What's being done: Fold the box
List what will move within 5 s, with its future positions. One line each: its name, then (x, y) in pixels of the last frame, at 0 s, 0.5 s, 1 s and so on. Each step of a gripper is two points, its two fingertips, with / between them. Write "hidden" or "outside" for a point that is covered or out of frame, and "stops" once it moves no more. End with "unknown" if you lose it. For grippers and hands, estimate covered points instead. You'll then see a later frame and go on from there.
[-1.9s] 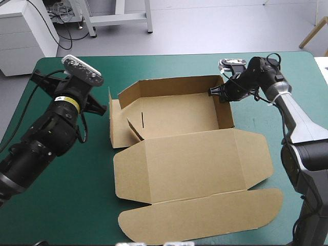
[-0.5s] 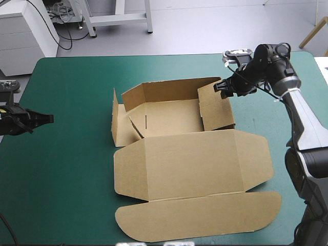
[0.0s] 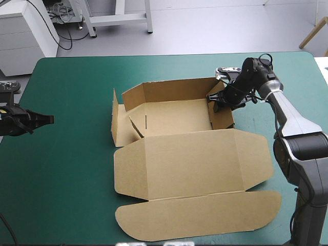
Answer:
brown cardboard box: (192, 161) (194, 161) (197, 162) (184, 160) (172, 159) (159, 157) (147, 159) (141, 160) (141, 162) (145, 164) (155, 161)
left gripper: (3, 124)/(44, 125) (20, 121)/(50, 124) (57, 115)/(64, 123) (70, 110)/(75, 116) (84, 105)/(86, 110) (97, 100)/(97, 104) (97, 97)/(98, 101) (101, 102)/(102, 106) (101, 110)/(101, 115) (101, 117)/(99, 122) (104, 116)/(99, 119)
right gripper: (215, 111)/(232, 109) (222, 111)/(227, 109) (222, 111)/(227, 109) (210, 107)/(216, 106) (199, 103)/(205, 102) (187, 100)/(193, 99) (175, 105)/(182, 103) (170, 106)/(176, 105) (169, 108)/(175, 107) (172, 110)/(178, 109) (187, 106)/(193, 105)

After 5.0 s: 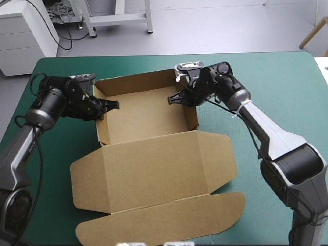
brown cardboard box: (155, 161) (166, 165) (169, 169) (167, 168) (167, 168) (167, 168) (167, 168) (167, 168) (175, 166) (235, 154) (285, 144)
left gripper: (104, 116)/(99, 118) (123, 114)/(118, 114) (130, 116)/(126, 116) (141, 115)/(137, 115) (144, 104)/(140, 104) (136, 66)/(133, 74) (115, 86)/(111, 94) (90, 121)/(87, 128) (69, 156)/(66, 161) (64, 190)/(61, 194) (60, 218)/(57, 222)
right gripper: (188, 106)/(193, 105) (204, 112)/(209, 111) (208, 118)/(213, 118) (205, 118)/(217, 115) (206, 100)/(223, 98) (211, 91)/(229, 90) (210, 99)/(226, 98) (208, 110)/(220, 109) (206, 120)/(215, 118) outside outside

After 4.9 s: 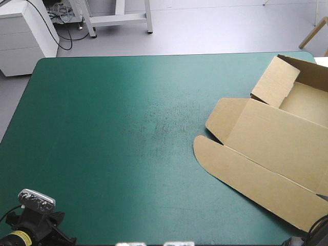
right gripper: outside outside outside (315, 149)/(327, 151) (288, 196)/(322, 196) (283, 207)/(320, 206) (284, 201)/(320, 200) (285, 192)/(322, 190) (286, 190)/(322, 188) stops

